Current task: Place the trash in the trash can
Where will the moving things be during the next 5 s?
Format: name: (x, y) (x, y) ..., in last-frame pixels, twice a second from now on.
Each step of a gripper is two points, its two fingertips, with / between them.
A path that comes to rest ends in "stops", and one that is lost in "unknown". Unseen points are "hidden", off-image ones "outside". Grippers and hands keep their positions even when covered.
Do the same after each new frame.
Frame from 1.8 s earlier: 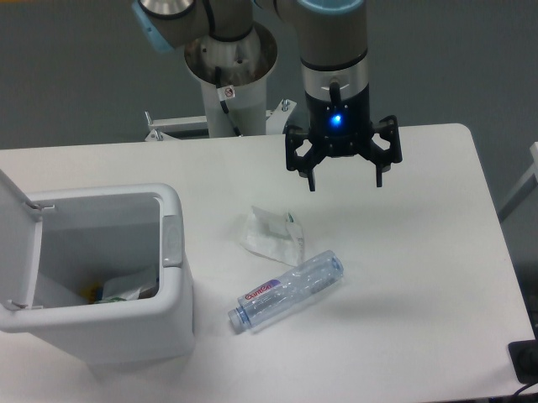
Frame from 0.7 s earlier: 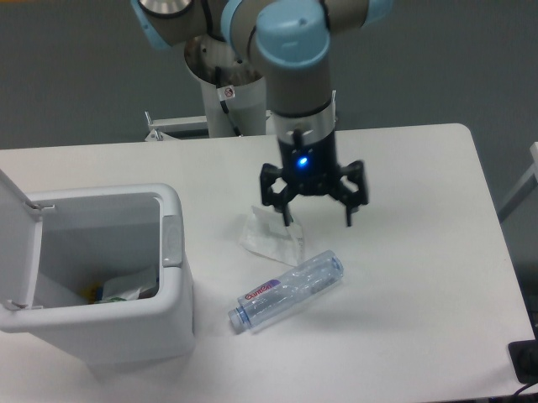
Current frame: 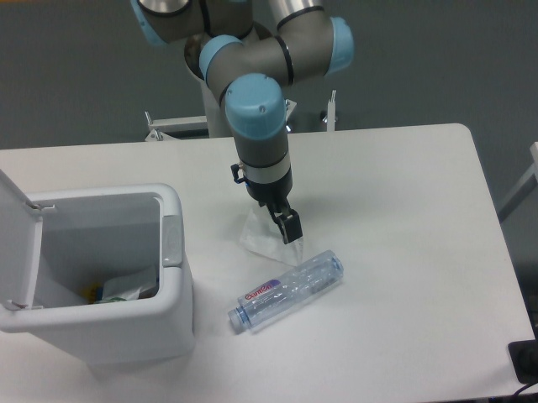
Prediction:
clear crumpled plastic wrapper: (273, 235) (273, 235) (275, 234) (282, 232) (290, 230) (299, 231) (265, 232) (203, 248) (149, 278) (137, 285) (137, 285)
gripper: (284, 240)/(262, 206) (280, 231)/(268, 193) (273, 232)/(262, 198) (269, 215)/(269, 215) (270, 211)/(270, 211) (271, 220)/(271, 220) (263, 216)/(263, 216) (130, 225)/(130, 225) (88, 227)/(14, 198) (242, 251)/(167, 235) (313, 280)/(256, 258)

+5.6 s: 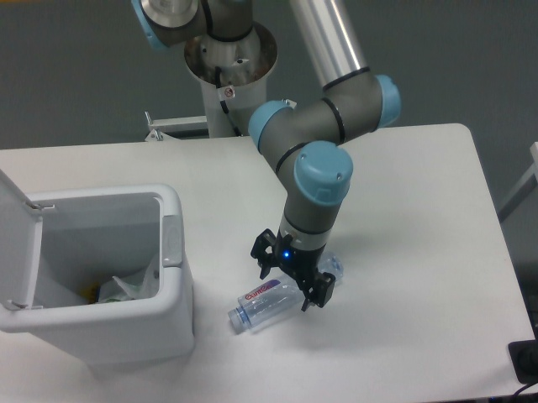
clear plastic water bottle: (288, 290) (288, 290) (288, 290) (288, 290) (287, 291) (285, 291) (291, 292) (288, 298) (276, 307) (244, 311) (92, 283)
gripper: (304, 304)/(265, 275) (297, 314)/(264, 282) (281, 321)/(252, 287) (278, 323)/(250, 289) (275, 320)/(253, 294) (275, 320)/(254, 296) (275, 320)/(255, 296) (293, 344)/(265, 322) (332, 381)/(287, 367) (276, 337)/(214, 323) (92, 303)/(38, 279)

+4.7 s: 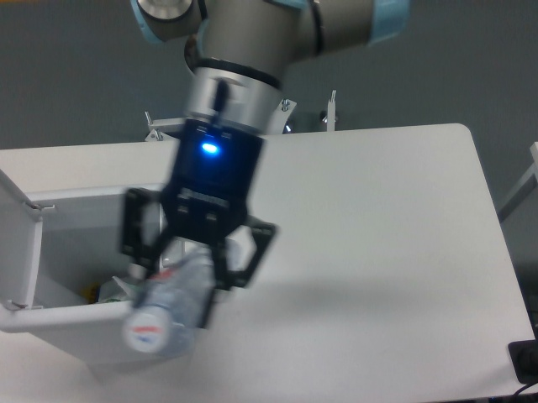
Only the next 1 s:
clear plastic water bottle: (180, 297) (48, 275) (99, 296)
gripper: (228, 325)/(167, 308) (68, 299)/(18, 274) (92, 300)/(23, 267)

